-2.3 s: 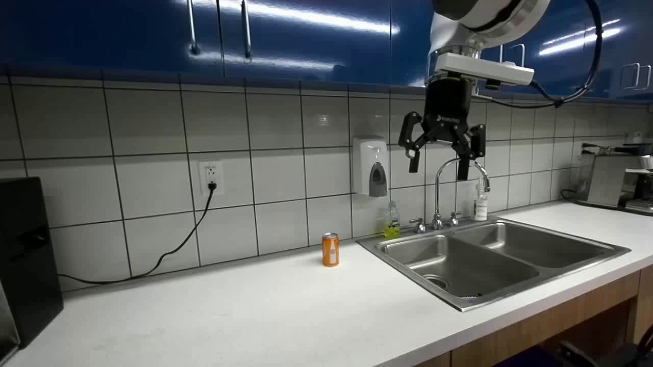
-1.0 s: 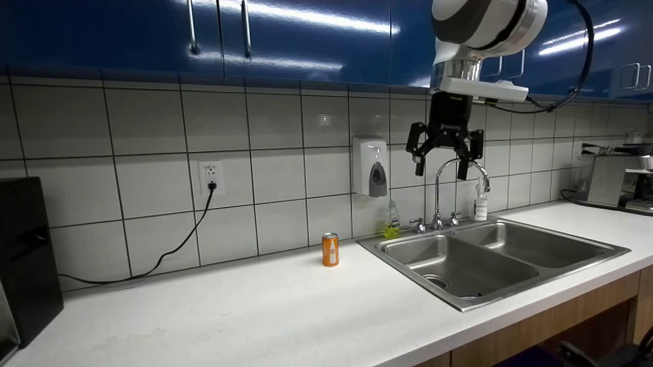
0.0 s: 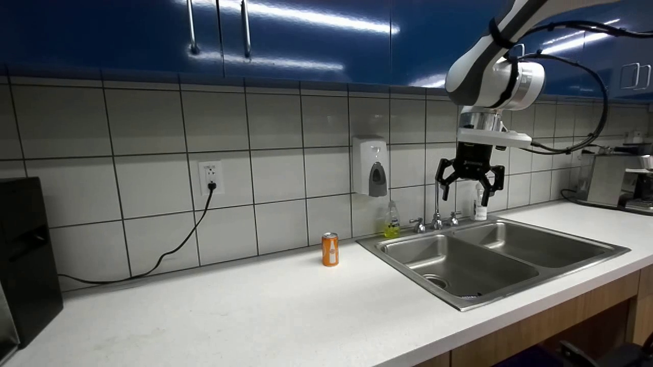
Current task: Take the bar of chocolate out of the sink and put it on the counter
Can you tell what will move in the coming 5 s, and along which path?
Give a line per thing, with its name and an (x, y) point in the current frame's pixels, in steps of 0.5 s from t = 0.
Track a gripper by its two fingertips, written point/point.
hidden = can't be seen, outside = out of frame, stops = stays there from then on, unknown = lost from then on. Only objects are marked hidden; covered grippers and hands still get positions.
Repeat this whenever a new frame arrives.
gripper: (482, 205)/(447, 201) (480, 216)/(448, 213) (471, 232)/(442, 232) (471, 252)/(443, 253) (476, 267)/(448, 269) (482, 278)/(455, 280) (485, 286)/(458, 288) (485, 286)/(458, 288) (485, 286)/(458, 288) (484, 289)/(456, 290) (480, 294)/(450, 291)

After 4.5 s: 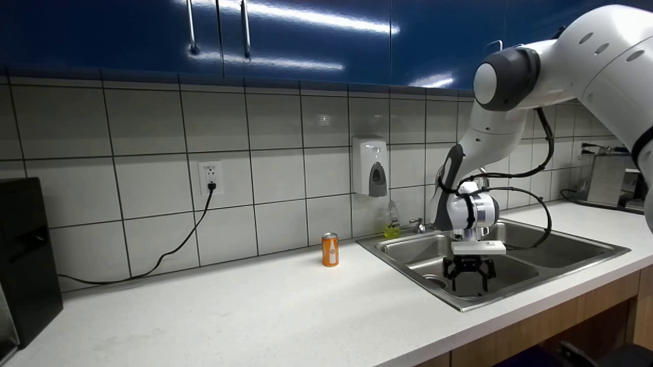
gripper: (484, 289)/(456, 290) (480, 295)/(450, 290) (477, 296)/(448, 286) (476, 296)/(451, 283) (479, 302)/(456, 289) (479, 305)/(457, 291) (479, 306)/(458, 292) (478, 307)/(458, 293) (474, 308)/(459, 298) (468, 304)/(461, 299) (466, 301)/(458, 296)

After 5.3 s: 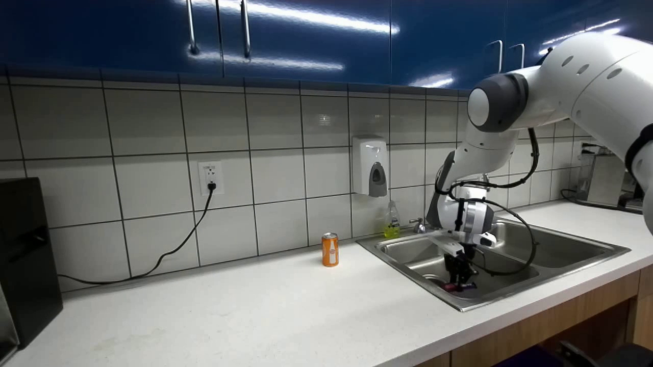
purple and red chocolate bar: (459, 286) (453, 264) (455, 256) (455, 258) (442, 266) (427, 280) (418, 290) (412, 297) stops
gripper: (461, 292)/(454, 286) (456, 267)/(449, 262) (463, 259)/(453, 255) (464, 258)/(453, 256) (447, 264)/(435, 265) (422, 276)/(412, 279) (412, 285)/(403, 288) (412, 293)/(402, 296) (413, 297)/(402, 302) (420, 291)/(395, 301) (418, 281)/(392, 289)

